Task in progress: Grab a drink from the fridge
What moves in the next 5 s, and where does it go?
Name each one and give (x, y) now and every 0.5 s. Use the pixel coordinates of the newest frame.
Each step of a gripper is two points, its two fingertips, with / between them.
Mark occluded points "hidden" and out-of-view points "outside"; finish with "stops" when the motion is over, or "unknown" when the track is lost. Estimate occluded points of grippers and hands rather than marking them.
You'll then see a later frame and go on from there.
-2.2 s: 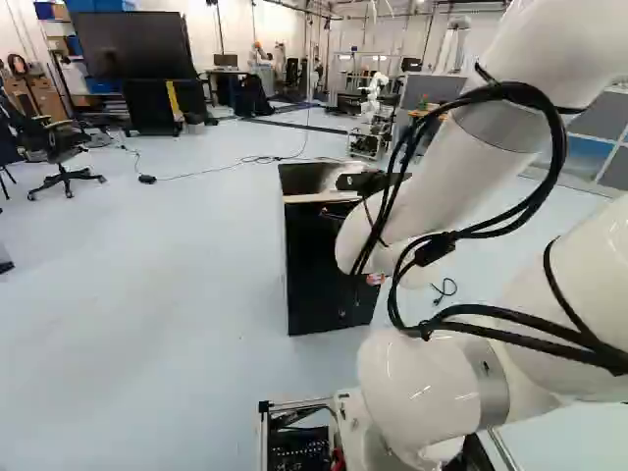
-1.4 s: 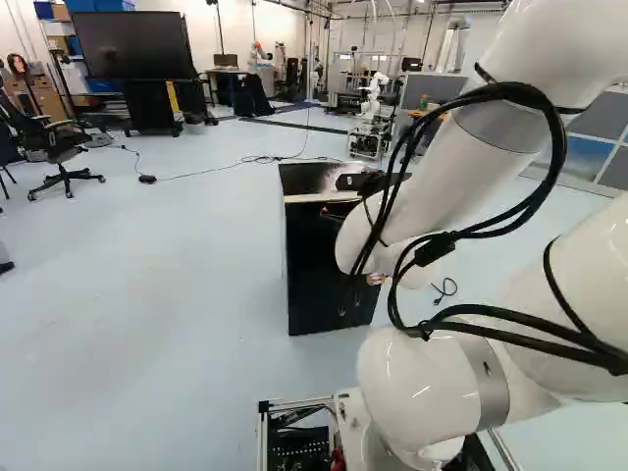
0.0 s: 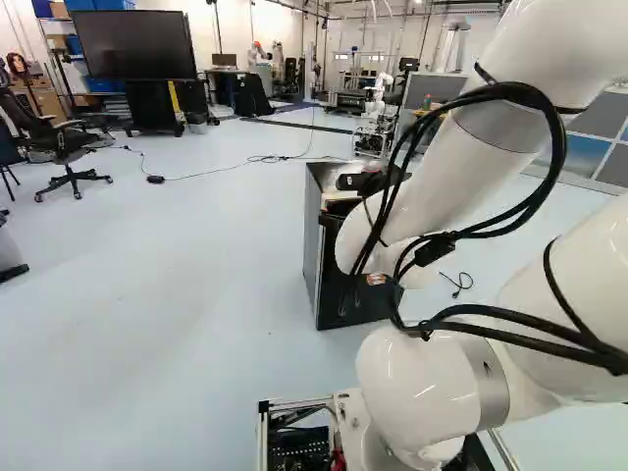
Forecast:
black mini fridge door: (367, 261) (373, 257) (379, 253) stops
robot's right gripper: (325, 211)/(367, 210) (325, 211)/(367, 210) (325, 211)/(367, 210) (325, 211)/(367, 210) (324, 210)/(367, 209) (319, 207)/(361, 207) (318, 197)/(360, 202) (319, 193)/(360, 202) (322, 197)/(360, 208) (333, 204)/(369, 218) (337, 204)/(371, 220)

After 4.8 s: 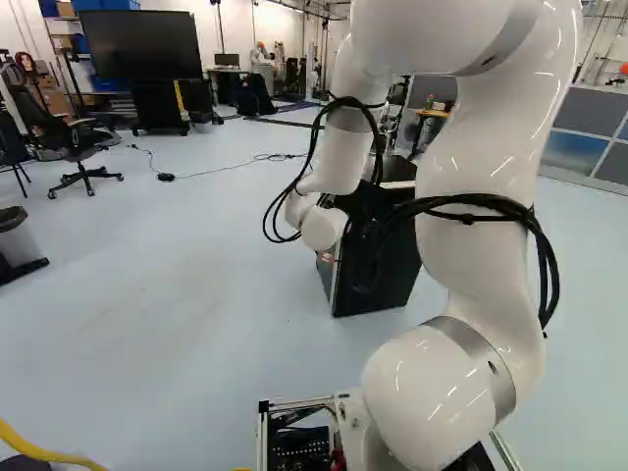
black mini fridge door: (383, 251) (383, 251) (383, 251) (383, 251) (383, 251) (383, 252) (389, 262) (393, 269) (395, 270) (404, 276) (419, 280)
robot's right gripper: (337, 206)/(372, 222) (336, 201)/(368, 217) (337, 198)/(369, 214) (342, 196)/(373, 213) (347, 195)/(377, 212) (352, 196)/(382, 214) (358, 203)/(391, 221) (365, 211)/(400, 230) (377, 218)/(414, 239) (397, 226)/(436, 251) (423, 236)/(462, 267)

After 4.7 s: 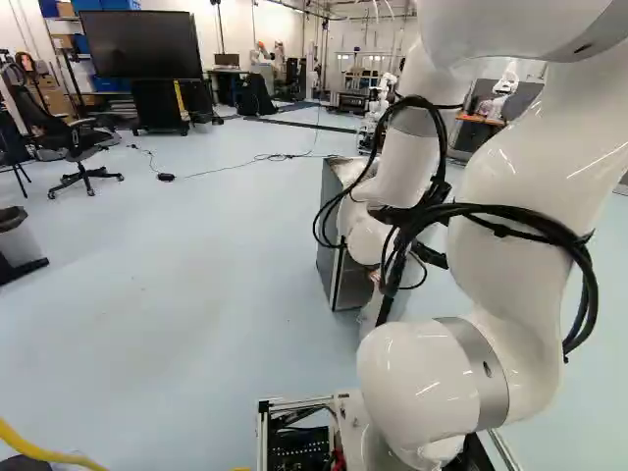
black mini fridge door: (410, 279) (425, 281) (440, 284) (453, 283) (464, 280) (475, 276) stops
robot's right gripper: (407, 230)/(446, 257) (434, 241)/(473, 274) (460, 248)/(497, 287) (477, 247)/(511, 286) (494, 245)/(525, 284) (510, 243)/(538, 283) (522, 243)/(548, 282) (510, 241)/(542, 280) (483, 234)/(524, 267) (455, 228)/(500, 254) (430, 223)/(474, 242)

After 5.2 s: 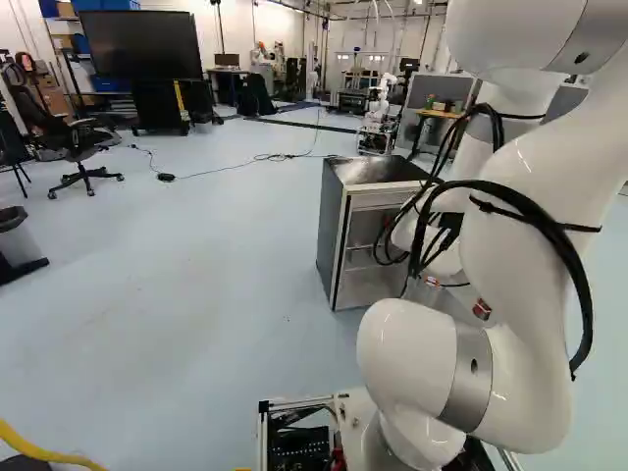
robot's right gripper: (420, 224)/(463, 240) (397, 228)/(437, 237) (381, 233)/(417, 236) (369, 236)/(402, 235) (372, 239)/(403, 239) (374, 242)/(404, 242) (373, 246)/(401, 244) (371, 245)/(398, 241) (370, 243)/(396, 238) stops

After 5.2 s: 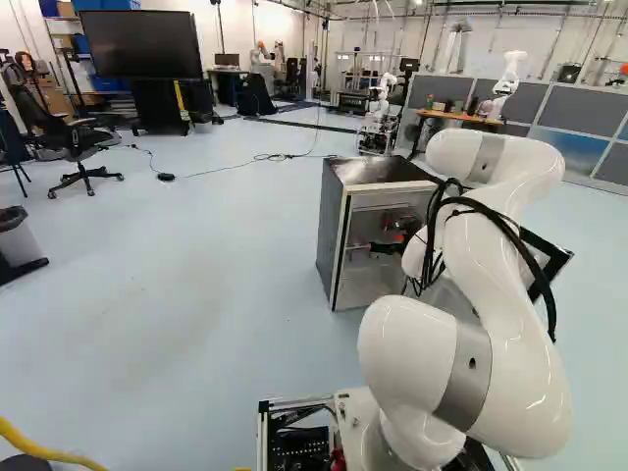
robot's right gripper: (367, 241)/(392, 236) (364, 239)/(388, 232) (360, 237)/(383, 229) (356, 236)/(379, 227) (354, 234)/(377, 225) (353, 235)/(376, 226) (352, 239)/(374, 229) (350, 239)/(372, 230) (349, 240)/(370, 231) (348, 239)/(369, 229) (346, 237)/(367, 227)

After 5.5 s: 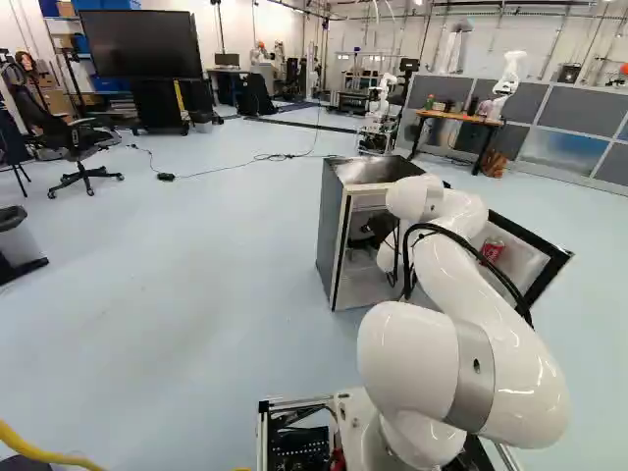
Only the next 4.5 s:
robot's right gripper: (344, 236)/(364, 225) (342, 235)/(362, 223) (341, 233)/(361, 222) (341, 232)/(361, 221) (341, 232)/(360, 220) (340, 232)/(359, 220) (344, 227)/(351, 223) (345, 228)/(352, 224) (347, 234)/(354, 230) (350, 238)/(358, 235)

